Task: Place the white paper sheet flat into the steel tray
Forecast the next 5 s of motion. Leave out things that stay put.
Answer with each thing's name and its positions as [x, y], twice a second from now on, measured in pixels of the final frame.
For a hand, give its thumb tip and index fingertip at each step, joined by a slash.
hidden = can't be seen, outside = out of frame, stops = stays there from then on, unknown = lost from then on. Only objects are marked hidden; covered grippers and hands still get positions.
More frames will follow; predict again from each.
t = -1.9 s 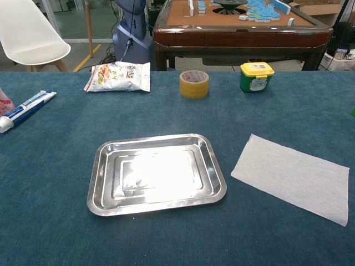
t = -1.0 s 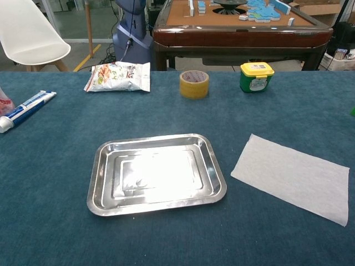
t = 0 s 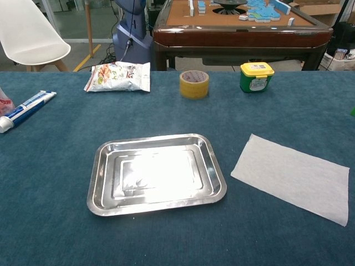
white paper sheet: [295, 175] [295, 175] [295, 175] [295, 175] [295, 175] [290, 172] [282, 167] [281, 162] [285, 161] [294, 146] [296, 136]
right robot hand: outside outside [354, 206]/[315, 149] [354, 212]/[306, 154] [349, 215]/[296, 157] [339, 213]/[289, 157] [328, 193]/[306, 175] [325, 176]/[316, 176] [331, 154]/[326, 154] [342, 127]/[333, 132] [342, 105]/[331, 114]

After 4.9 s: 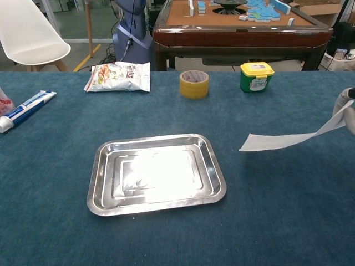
white paper sheet: [298, 137] [289, 131] [289, 110] [275, 94] [233, 81] [211, 98] [215, 128] [212, 147] [207, 163] [207, 174] [211, 171]
right robot hand: [346, 109]/[336, 117] [327, 89]/[315, 101] [317, 57]/[305, 68] [293, 36]/[284, 45] [247, 19]/[241, 29] [220, 38]/[212, 52] [223, 75]/[214, 90] [225, 98]/[216, 115] [224, 115]/[217, 136] [227, 128]/[222, 150] [235, 126]/[231, 147]

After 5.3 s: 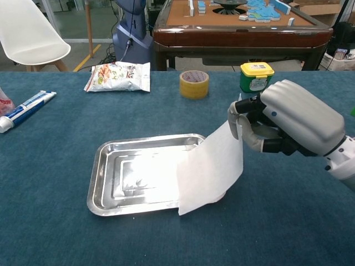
white paper sheet: [215, 165] [217, 166] [210, 172] [183, 177] [175, 180] [175, 180] [175, 180] [175, 180] [175, 179] [171, 177] [168, 175]
right robot hand: [242, 117]/[237, 138] [246, 120]/[242, 140] [239, 130]/[235, 149] [227, 163]/[216, 137] [228, 163]/[211, 144] [230, 150]/[210, 159] [221, 155]/[204, 167] [210, 165]/[196, 177] [202, 170]/[190, 181] [196, 170]/[185, 181] [190, 168]/[180, 178]

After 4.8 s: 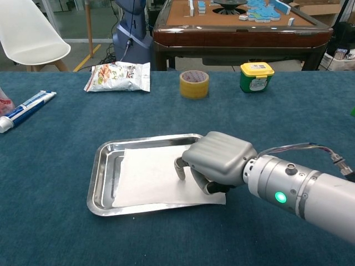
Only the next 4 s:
white paper sheet: [169, 175] [166, 175] [164, 176] [162, 177] [156, 175] stops
right robot hand: [192, 168]/[183, 179] [187, 167]/[177, 177] [180, 167]/[174, 179] [175, 167]/[172, 180] [174, 155]/[165, 165] [186, 143]/[173, 150] [215, 129]/[199, 128] [276, 115]/[260, 96] [332, 108]/[317, 80]

